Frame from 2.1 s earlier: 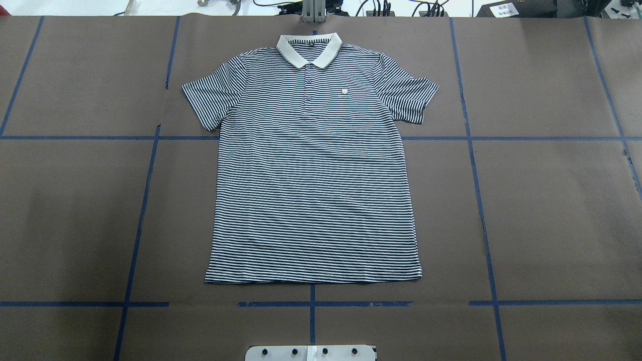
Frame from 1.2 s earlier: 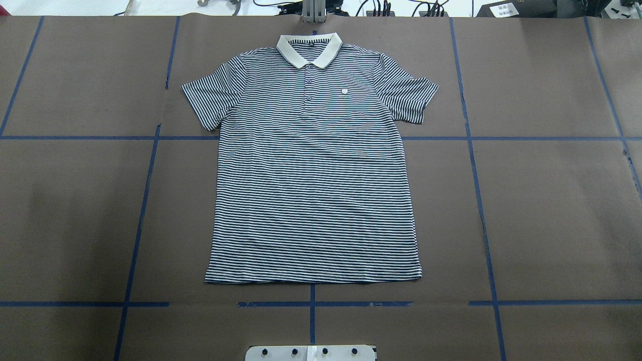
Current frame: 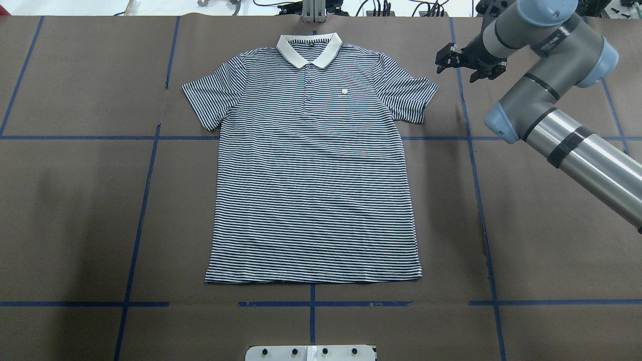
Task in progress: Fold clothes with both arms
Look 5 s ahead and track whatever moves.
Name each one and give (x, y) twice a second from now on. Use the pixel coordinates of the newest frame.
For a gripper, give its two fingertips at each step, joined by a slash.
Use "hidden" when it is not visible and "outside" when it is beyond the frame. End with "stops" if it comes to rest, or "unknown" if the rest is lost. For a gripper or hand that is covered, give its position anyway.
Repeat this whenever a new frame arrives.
robot's left gripper: outside outside outside outside outside outside outside outside (7, 83)/(35, 91) (118, 80)/(149, 80) (167, 83)/(194, 83)
robot's right gripper: (439, 71)/(470, 79) (424, 71)/(448, 79) (421, 80)/(443, 86) (426, 84)/(439, 88) (426, 82)/(426, 82) (385, 84)/(385, 84) (349, 84)/(349, 84) (345, 84)/(345, 84) (329, 76)/(347, 79) (351, 80)/(384, 89) (391, 101)/(423, 110)

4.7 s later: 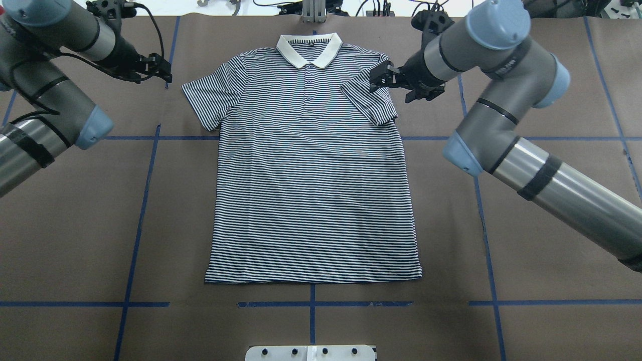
robot's left gripper: (142, 81)/(173, 80) (175, 84)/(196, 84) (178, 84)/(196, 85) (180, 86)/(193, 87) (193, 83)/(193, 83) (226, 76)/(227, 76) (265, 79)/(266, 79) (265, 76)/(271, 75) (263, 106)/(287, 102) (257, 118)/(282, 113) (257, 119)/(283, 114)
robot's right gripper: (371, 90)/(404, 99) (394, 103)/(426, 112) (394, 105)/(426, 114) (394, 106)/(426, 115) (393, 106)/(426, 115) (392, 105)/(425, 114) (393, 107)/(425, 116) (389, 110)/(422, 119) (362, 163)/(396, 179) (391, 238)/(424, 258) (402, 252)/(432, 272)

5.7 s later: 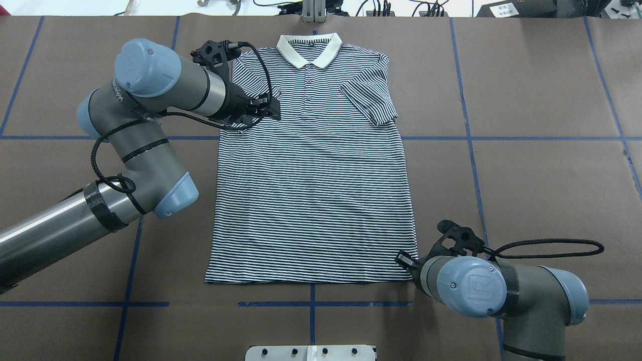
striped polo shirt: (313, 167) (313, 167) (313, 167) (313, 167) (313, 167) (313, 167) (313, 167) (313, 167) (314, 173) (317, 200) (317, 194)
robot's left gripper: (254, 121)/(280, 116) (252, 125)/(278, 120) (223, 206)/(251, 199) (195, 262)/(223, 255) (195, 278)/(220, 271) (200, 282)/(219, 277) (204, 282)/(216, 278) (214, 280)/(217, 279) (219, 279)/(219, 279) (215, 328)/(215, 328) (225, 269)/(226, 269)
robot's right gripper: (408, 266)/(423, 275) (412, 270)/(413, 270) (411, 269)/(412, 269) (412, 268)/(413, 269) (412, 269)/(413, 269) (413, 269)/(414, 270) (413, 270)/(414, 271) (413, 270)/(414, 271) (413, 270)/(414, 270) (439, 299)/(440, 300) (428, 248)/(429, 248)

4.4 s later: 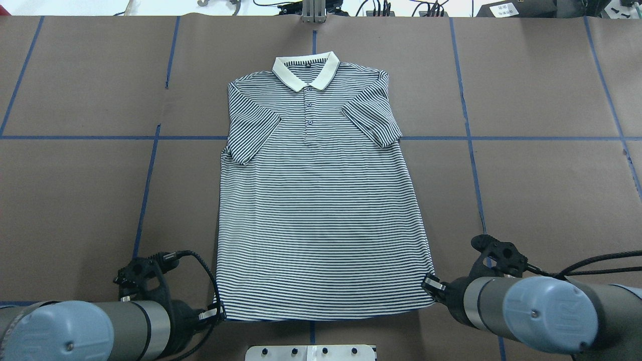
striped polo shirt: (317, 198) (318, 204) (315, 164) (311, 146) (310, 141) stops
robot's left gripper: (216, 314)/(217, 314) (221, 300)/(221, 300) (219, 175)/(220, 175) (208, 106)/(208, 106) (210, 100)/(210, 100) (209, 99)/(210, 99) (208, 93)/(226, 88) (213, 87)/(233, 81) (216, 87)/(236, 81) (214, 88)/(234, 83) (212, 90)/(232, 85)
robot's right gripper: (432, 291)/(433, 292) (437, 271)/(437, 272) (410, 173)/(410, 173) (399, 106)/(399, 106) (389, 91)/(389, 92) (385, 88)/(390, 91) (378, 78)/(393, 87) (387, 77)/(409, 93) (397, 110)/(421, 128) (390, 165)/(415, 183) (393, 171)/(414, 186)

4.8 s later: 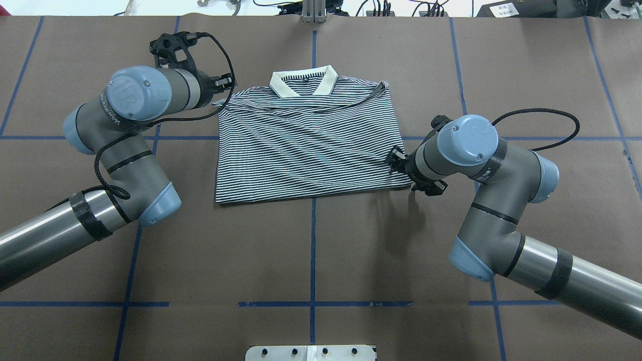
striped polo shirt: (311, 140) (311, 140) (314, 144) (335, 187) (360, 235) (365, 246) stops
robot's left gripper: (212, 90)/(232, 84) (211, 91)/(231, 85) (212, 91)/(232, 86) (215, 91)/(236, 86) (246, 128)/(266, 121) (237, 174)/(258, 164) (245, 242)/(269, 230) (247, 253)/(272, 241) (248, 241)/(269, 231) (243, 239)/(263, 230) (238, 242)/(259, 233)
robot's right gripper: (391, 170)/(414, 187) (403, 173)/(409, 177) (414, 189)/(415, 189) (431, 252)/(431, 252) (435, 356)/(442, 360) (411, 323)/(449, 348) (406, 204)/(439, 235) (409, 179)/(440, 209) stops

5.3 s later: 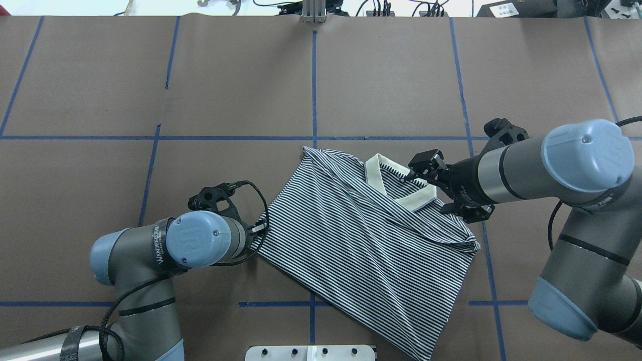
striped polo shirt: (365, 246) (362, 243) (332, 218) (299, 182) (287, 167) stops
robot's left gripper: (240, 242)/(259, 234) (247, 234)/(248, 233) (230, 169)/(231, 169) (234, 82)/(235, 82) (220, 68)/(240, 62) (194, 90)/(217, 81) stops
robot's right gripper: (409, 178)/(440, 208) (408, 178)/(440, 208) (409, 177)/(440, 207) (407, 176)/(438, 206) (370, 173)/(401, 200) (330, 215)/(368, 226) (302, 230)/(341, 226) (313, 232)/(349, 222) (330, 234)/(366, 222) (375, 246)/(411, 232) (344, 236)/(380, 222)

